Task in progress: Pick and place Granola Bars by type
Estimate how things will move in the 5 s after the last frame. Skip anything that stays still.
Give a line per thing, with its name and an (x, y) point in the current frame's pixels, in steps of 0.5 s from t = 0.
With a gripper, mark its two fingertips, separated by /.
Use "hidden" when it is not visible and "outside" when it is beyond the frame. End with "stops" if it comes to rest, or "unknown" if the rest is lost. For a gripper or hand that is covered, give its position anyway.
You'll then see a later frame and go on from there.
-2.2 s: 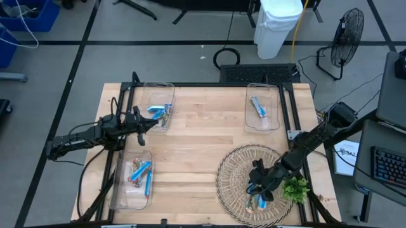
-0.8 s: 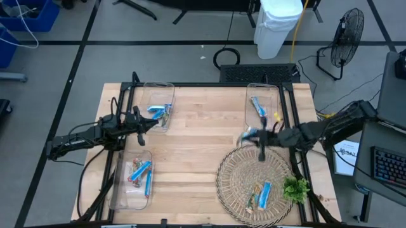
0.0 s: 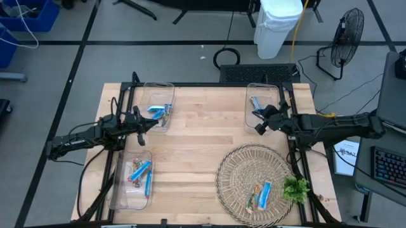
blue granola bar: (261, 113) (260, 117) (261, 118) (261, 118) (261, 120) (261, 122) stops
robot's right gripper: (260, 108)/(260, 108) (258, 115)/(258, 115) (260, 114)/(260, 114) (260, 114)/(260, 114) (260, 114)/(260, 114) (259, 115)/(260, 114) (252, 119)/(254, 115) (246, 168)/(244, 165) (250, 197)/(249, 196) (255, 197)/(254, 191) (255, 196)/(254, 192)

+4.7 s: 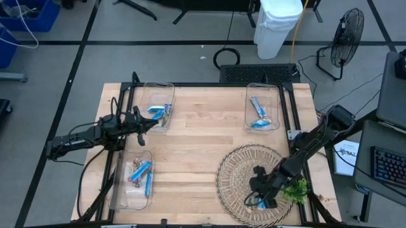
brown granola bar: (254, 198) (254, 198) (254, 198) (254, 197) (252, 188) (248, 171) (244, 153) (246, 125) (250, 99) (258, 95) (260, 99)
robot's right gripper: (256, 198)/(254, 192) (254, 193)/(254, 193) (253, 192)/(253, 192) (253, 192)/(253, 192) (254, 183)/(254, 183) (252, 171)/(252, 171) (244, 146)/(244, 146) (246, 118)/(246, 118) (255, 91)/(255, 91) (264, 94)/(264, 94) (269, 96)/(269, 96)

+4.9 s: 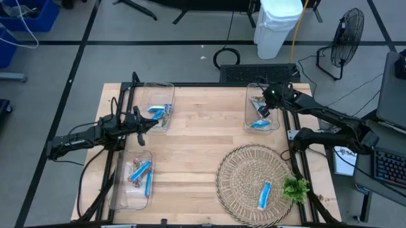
blue granola bar: (264, 196) (264, 196) (264, 196) (264, 196) (264, 196) (264, 196) (264, 196) (264, 196) (264, 196) (263, 194) (259, 185)
robot's right gripper: (267, 96)/(267, 96) (269, 95)/(269, 95) (269, 95)/(269, 95) (269, 96)/(269, 95) (269, 95)/(269, 95) (268, 96)/(270, 94) (250, 110)/(251, 108) (250, 164)/(249, 163) (262, 198)/(262, 198) (263, 200)/(263, 200) (256, 186)/(256, 186)

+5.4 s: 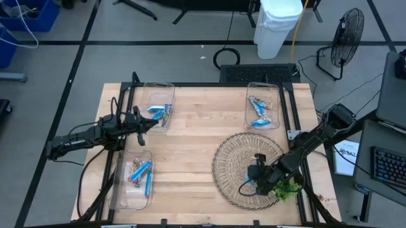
blue granola bar: (251, 175) (250, 173) (250, 171) (251, 169) (251, 168) (249, 167) (247, 165) (247, 160) (248, 156) (250, 151) (249, 141)
robot's right gripper: (249, 176)/(249, 176) (243, 178)/(243, 177) (248, 183)/(246, 175) (247, 176)/(246, 168) (249, 171)/(249, 168) (246, 172)/(246, 171) (243, 169)/(243, 169) (248, 160)/(247, 159) (248, 155)/(248, 155) (250, 148)/(250, 148) (249, 138)/(249, 138)

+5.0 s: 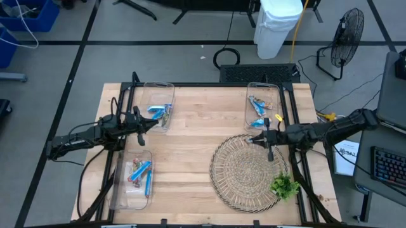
blue granola bar: (249, 141) (249, 127) (254, 112) (258, 102) (260, 100) (262, 100) (262, 104) (260, 112) (259, 114) stops
robot's right gripper: (249, 138)/(249, 138) (250, 123)/(250, 123) (255, 109)/(255, 109) (261, 100)/(261, 100) (263, 97)/(263, 97) (268, 90)/(268, 90) (261, 101)/(261, 101) (259, 109)/(259, 109) stops

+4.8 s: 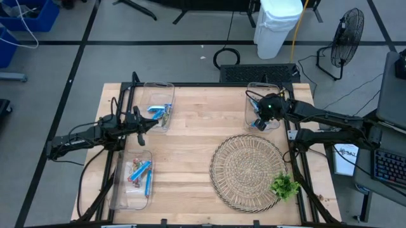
robot's right gripper: (258, 110)/(258, 109) (256, 109)/(258, 107) (255, 107)/(256, 104) (257, 115)/(257, 112) (255, 124)/(255, 121) (258, 145)/(257, 143) (253, 141)/(253, 138) (253, 140)/(253, 138) stops

